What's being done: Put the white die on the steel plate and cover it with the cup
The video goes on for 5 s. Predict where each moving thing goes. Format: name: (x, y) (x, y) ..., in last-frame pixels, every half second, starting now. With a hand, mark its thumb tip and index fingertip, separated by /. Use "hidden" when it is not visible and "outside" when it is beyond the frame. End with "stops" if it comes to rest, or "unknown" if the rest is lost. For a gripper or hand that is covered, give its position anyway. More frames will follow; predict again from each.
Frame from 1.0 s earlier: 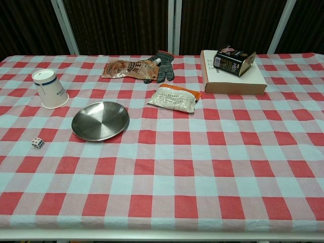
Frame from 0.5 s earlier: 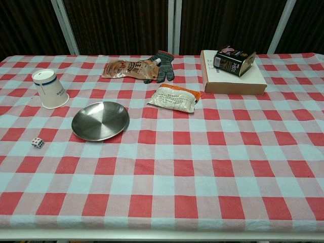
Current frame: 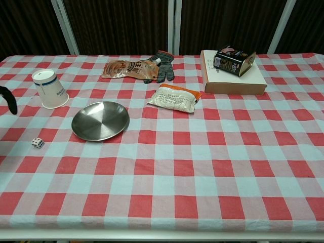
white die: (38, 143) (38, 143) (39, 139) (57, 125) (93, 116) (113, 120) (113, 120) (113, 120) (113, 120) (113, 120) hidden
white paper cup: (51, 89) (51, 89) (51, 89) (51, 89) (51, 89) (51, 89) (51, 89) (50, 89) (55, 90) (83, 92) (101, 104)
black five-fingered robot hand: (0, 131)/(15, 113) (24, 143)/(36, 130) (37, 144)/(44, 134) (56, 129)/(60, 120) (76, 115)/(82, 99) (51, 101)/(56, 76) (28, 87)/(27, 62) (43, 90)/(39, 69) (53, 89)/(48, 71) (80, 92)/(78, 71) (99, 104)/(98, 81)

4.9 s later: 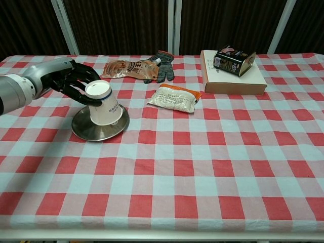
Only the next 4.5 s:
white paper cup: (103, 103) (94, 105) (88, 105) (86, 104) (82, 103) (90, 110) (75, 100) (74, 98) (66, 84) (59, 80)
round steel plate: (100, 121) (95, 119) (92, 117) (91, 115) (91, 116) (90, 118) (85, 113) stops
black five-fingered robot hand: (101, 103)/(100, 81) (92, 105)/(91, 83) (86, 105)/(84, 84) (83, 104)/(81, 83) (80, 104)/(78, 83) (87, 111)/(86, 89) (74, 100)/(71, 80) (72, 98)/(69, 78) (65, 84)/(59, 63) (54, 77)/(47, 54)

